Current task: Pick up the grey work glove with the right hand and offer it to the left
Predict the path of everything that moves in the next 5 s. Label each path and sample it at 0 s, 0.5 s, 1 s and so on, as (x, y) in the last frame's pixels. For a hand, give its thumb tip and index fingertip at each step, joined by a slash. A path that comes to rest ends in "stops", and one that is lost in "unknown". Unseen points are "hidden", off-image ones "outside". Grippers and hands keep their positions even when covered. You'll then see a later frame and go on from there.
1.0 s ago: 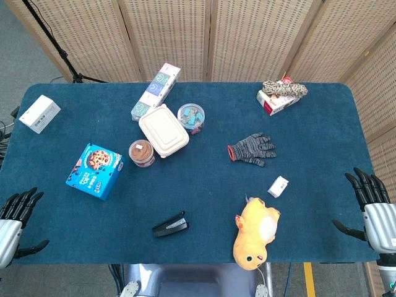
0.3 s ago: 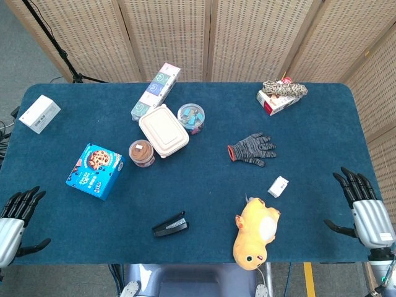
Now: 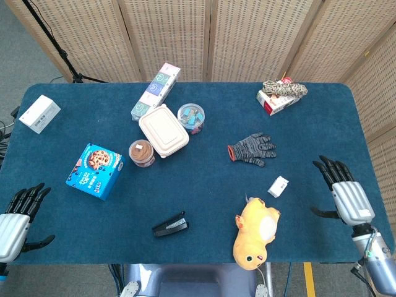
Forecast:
grey work glove: (252, 149) (252, 149) (252, 149) (252, 149) (252, 149) (251, 150) (250, 152) (236, 161) (212, 174) (190, 183) (187, 181)
left robot hand: (54, 236)/(51, 188) (54, 230)/(49, 181) (51, 225)/(43, 178) (48, 222)/(39, 175) (47, 222)/(37, 175) (47, 223)/(37, 175) (45, 223)/(35, 176) (64, 213)/(67, 166) (100, 212)/(122, 174) (123, 218)/(151, 186) (134, 220)/(162, 189)
right robot hand: (311, 208)/(312, 162) (285, 173)/(280, 132) (258, 167)/(251, 130) (251, 166)/(243, 132) (250, 163)/(243, 133) (250, 161)/(244, 138) (249, 159)/(246, 144) (236, 167)/(231, 152) (213, 180)/(208, 164) (191, 189)/(185, 171) (187, 187)/(182, 170)

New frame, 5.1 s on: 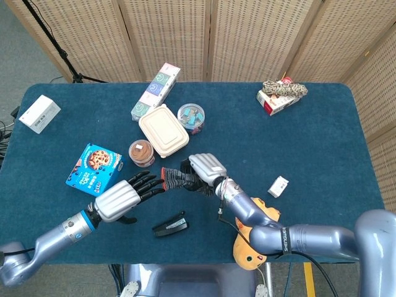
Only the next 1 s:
left robot hand: (136, 220)/(165, 190) (137, 217)/(164, 186) (135, 213)/(161, 183)

